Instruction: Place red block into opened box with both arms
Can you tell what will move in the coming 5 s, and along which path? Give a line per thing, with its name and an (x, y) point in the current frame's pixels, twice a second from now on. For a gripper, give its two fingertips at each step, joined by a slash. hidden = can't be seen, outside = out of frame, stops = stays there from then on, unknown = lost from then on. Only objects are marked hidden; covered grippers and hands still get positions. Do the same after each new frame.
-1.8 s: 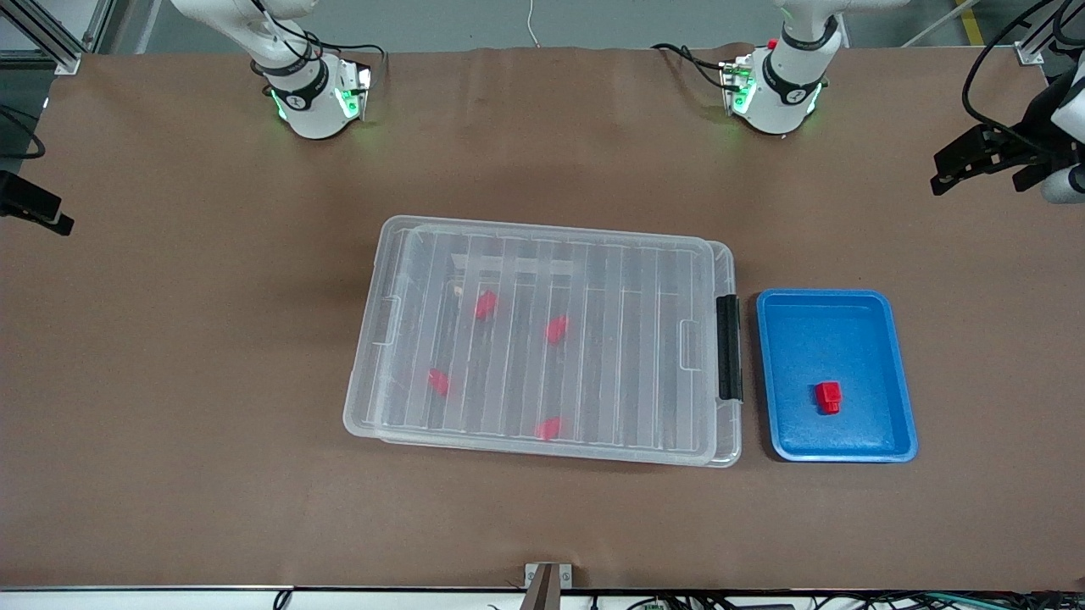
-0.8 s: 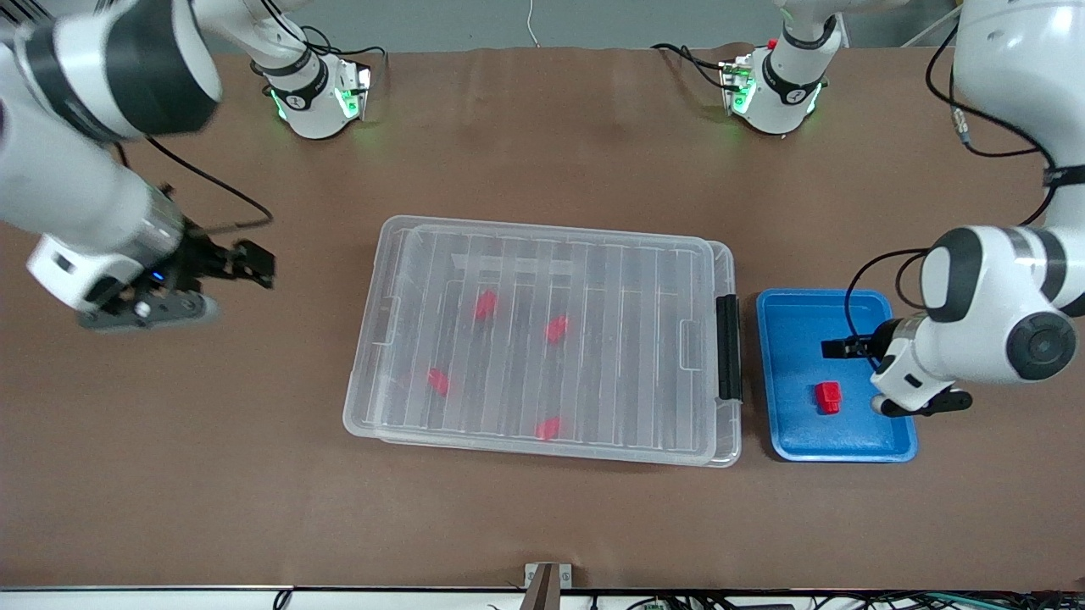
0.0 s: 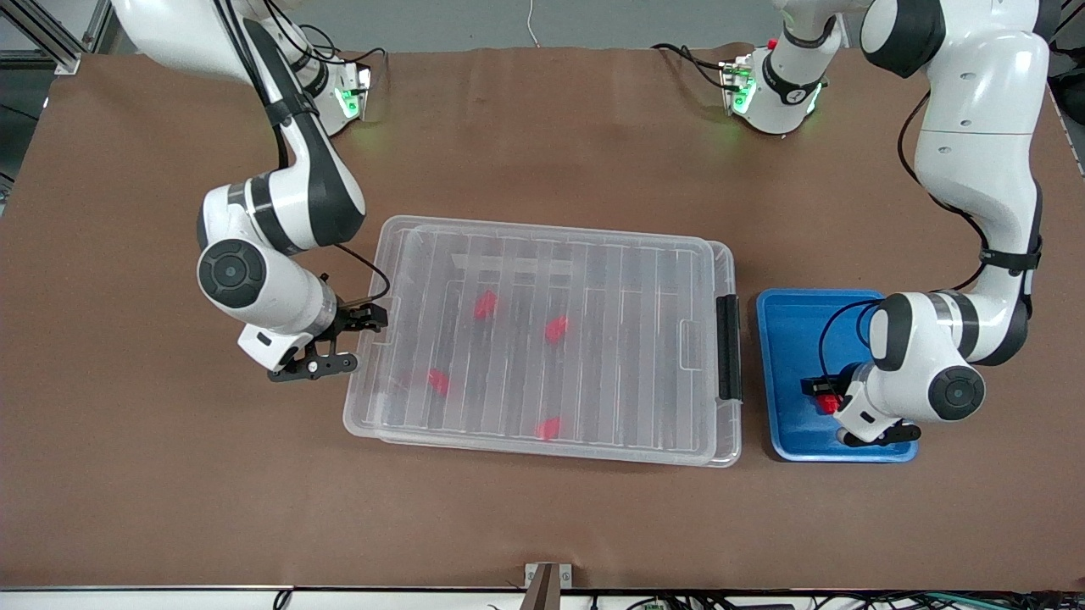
clear plastic lid: (539, 337) (537, 337) (500, 336) (462, 334) (432, 333) (422, 332) stops
red block: (827, 396) (822, 403) hidden hidden hidden hidden hidden hidden hidden (653, 347) (653, 347)
robot's left gripper: (807, 384)/(843, 379) (812, 399)/(830, 397) (822, 399)/(841, 398) (719, 359)/(739, 359) (657, 349)/(676, 349) (631, 339)/(648, 337) (642, 339)/(658, 337) (639, 346)/(662, 344) (631, 341)/(682, 336) (731, 322)/(796, 321) (856, 291)/(930, 285)
robot's right gripper: (324, 335)/(376, 327) (320, 330)/(372, 323) (284, 331)/(337, 326) (237, 328)/(292, 326) (198, 331)/(253, 328) (173, 316)/(232, 318) (37, 229)/(103, 238) (34, 224)/(98, 234) stops

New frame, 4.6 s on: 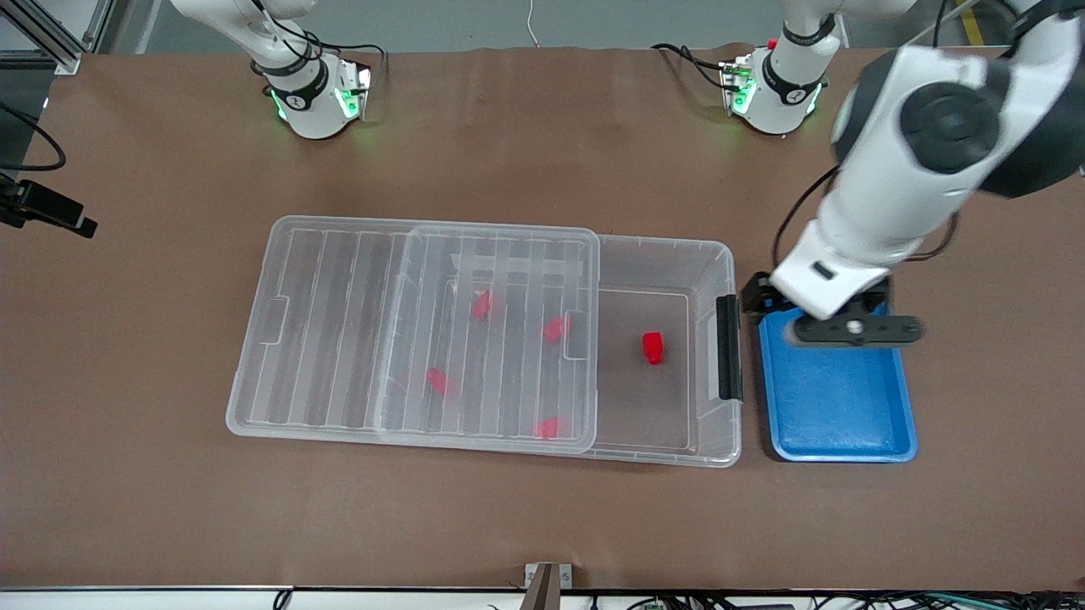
clear plastic lid: (422, 332) (422, 332) (422, 332) (422, 332) (433, 333) (470, 334) (513, 337) (536, 338) (552, 340) (563, 342) (563, 342)
robot's left gripper: (757, 318)/(825, 318) (867, 280)/(942, 274) (894, 222)/(971, 221) (890, 207)/(966, 210) (895, 206)/(971, 209) (906, 203)/(981, 205) stops
robot's right gripper: (27, 222)/(92, 231) (27, 222)/(92, 231) (39, 231)/(102, 235) (187, 306)/(205, 303) (257, 305)/(258, 305) (307, 298)/(307, 298) (349, 295)/(349, 295) (364, 295)/(365, 295) (378, 295)/(379, 295) (387, 297)/(387, 296) (312, 295)/(334, 292)

